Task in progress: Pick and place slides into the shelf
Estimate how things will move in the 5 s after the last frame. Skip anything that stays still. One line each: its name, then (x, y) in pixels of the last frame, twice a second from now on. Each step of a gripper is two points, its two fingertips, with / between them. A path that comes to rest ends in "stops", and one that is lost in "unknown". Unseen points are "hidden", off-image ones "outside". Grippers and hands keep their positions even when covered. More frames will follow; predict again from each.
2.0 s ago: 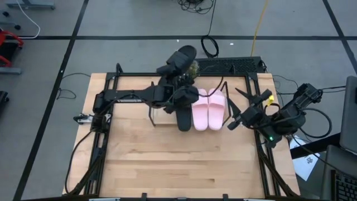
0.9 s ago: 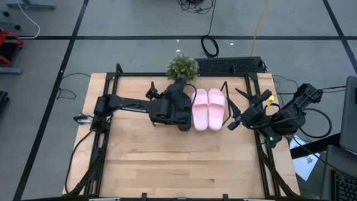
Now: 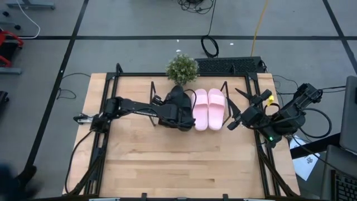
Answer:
black slide sandal: (173, 105) (173, 105) (173, 106) (177, 116) (178, 128) (179, 128) (180, 128) (180, 130) stops
robot's left gripper: (167, 100)/(167, 100) (166, 99)/(166, 99) (167, 101)/(167, 101) (170, 110)/(170, 110) (172, 125)/(172, 125) (174, 120)/(174, 120) (174, 125)/(174, 125) (173, 127)/(173, 127) stops
robot's right gripper: (227, 97)/(235, 89) (227, 97)/(235, 89) (226, 97)/(234, 90) (221, 103)/(228, 94) (216, 107)/(222, 99) (212, 120)/(217, 113) (203, 126)/(206, 118) (200, 131)/(201, 123) (201, 125)/(202, 118) (200, 124)/(201, 117) (197, 118)/(199, 113)

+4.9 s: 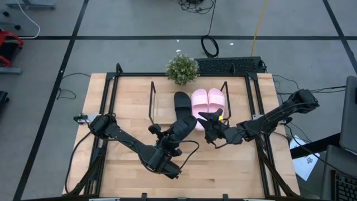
robot's left gripper: (173, 127)/(173, 127) (173, 127)/(173, 127) (173, 127)/(173, 127) (173, 127)/(173, 127) (173, 127)/(173, 127) (173, 127)/(173, 127) (173, 128)/(173, 128) (172, 132)/(172, 132) (166, 130)/(167, 131) (166, 128)/(166, 129) (174, 132)/(175, 133)
robot's right gripper: (198, 118)/(199, 113) (196, 121)/(197, 115) (194, 120)/(195, 114) (193, 121)/(194, 115) (193, 122)/(194, 116) (191, 125)/(192, 119) (191, 126)/(191, 125) (192, 124)/(192, 123) (194, 122)/(194, 121) (195, 126)/(195, 125) (200, 127)/(200, 127)

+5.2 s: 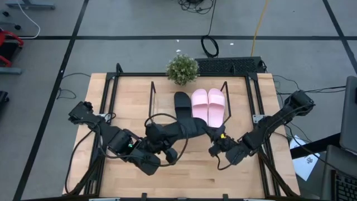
black slide sandal: (182, 131) (183, 134) (184, 140) (184, 145) (185, 150) (187, 154) (187, 155) (187, 158) (186, 163) (192, 174) (195, 185)
robot's left gripper: (179, 135)/(180, 136) (186, 140)/(187, 140) (190, 140)/(191, 141) (190, 144)/(190, 146) (174, 133)/(174, 135) (174, 127)/(174, 128) (183, 124)/(183, 126) (163, 96)/(164, 98) (186, 124)/(186, 126) (187, 139)/(187, 141) (186, 164)/(186, 165)
robot's right gripper: (203, 127)/(203, 127) (204, 134)/(204, 134) (204, 136)/(204, 136) (203, 137)/(204, 136) (205, 143)/(205, 143) (208, 148)/(208, 148) (210, 150)/(210, 150) (209, 150)/(210, 149) (207, 153)/(207, 153) (212, 163)/(213, 163) (215, 173)/(214, 172)

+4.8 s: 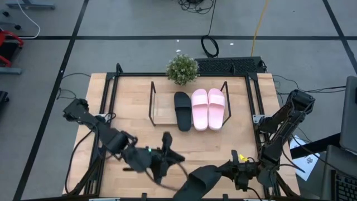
black slide sandal: (197, 186) (192, 184) (186, 179) (184, 178) (182, 178) (182, 178) (180, 177) (178, 176) (178, 172) (176, 164) (177, 147)
robot's left gripper: (185, 158)/(185, 159) (187, 171)/(186, 172) (184, 170)/(183, 172) (184, 165)/(184, 166) (182, 163)/(182, 164) (182, 160)/(181, 167) (182, 160)/(180, 169) (182, 156)/(181, 164) (182, 156)/(182, 157) (176, 150)/(176, 150) (174, 137)/(174, 137)
robot's right gripper: (215, 172)/(215, 171) (211, 170)/(211, 169) (204, 165)/(204, 164) (200, 162)/(200, 161) (200, 162)/(200, 161) (200, 162)/(200, 161) (199, 161)/(198, 160) (196, 160)/(196, 159) (196, 160)/(196, 158) (195, 150)/(195, 143) (196, 148)/(197, 138)

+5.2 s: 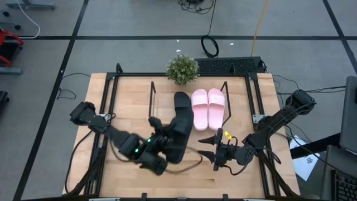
black slide sandal: (178, 137) (166, 119) (165, 113) (164, 113) (164, 113) (163, 113) (163, 113) (163, 109) (165, 112) stops
robot's left gripper: (176, 126)/(176, 126) (163, 108)/(163, 108) (164, 105)/(164, 105) (164, 101)/(164, 101) (162, 108)/(162, 108) (162, 106)/(162, 106) (161, 106)/(161, 106) (160, 102)/(160, 102) (163, 104)/(163, 104) stops

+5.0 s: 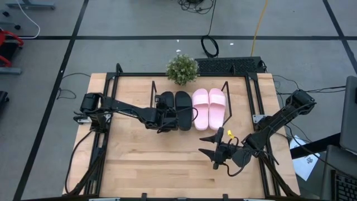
robot's left gripper: (164, 103)/(164, 103) (164, 104)/(164, 104) (164, 102)/(164, 105) (165, 103)/(165, 109) (166, 104)/(167, 112) (167, 114)/(168, 123) (140, 127)/(144, 138) (130, 128)/(135, 138) (127, 116)/(131, 125) (129, 121)/(132, 132) (132, 132)/(135, 141)
robot's right gripper: (199, 149)/(200, 139) (199, 149)/(200, 139) (199, 149)/(200, 139) (199, 149)/(200, 139) (199, 149)/(200, 139) (200, 144)/(202, 135) (217, 140)/(223, 132) (237, 138)/(240, 127) (252, 136)/(249, 124) (279, 158)/(269, 151) (266, 151)/(257, 143)

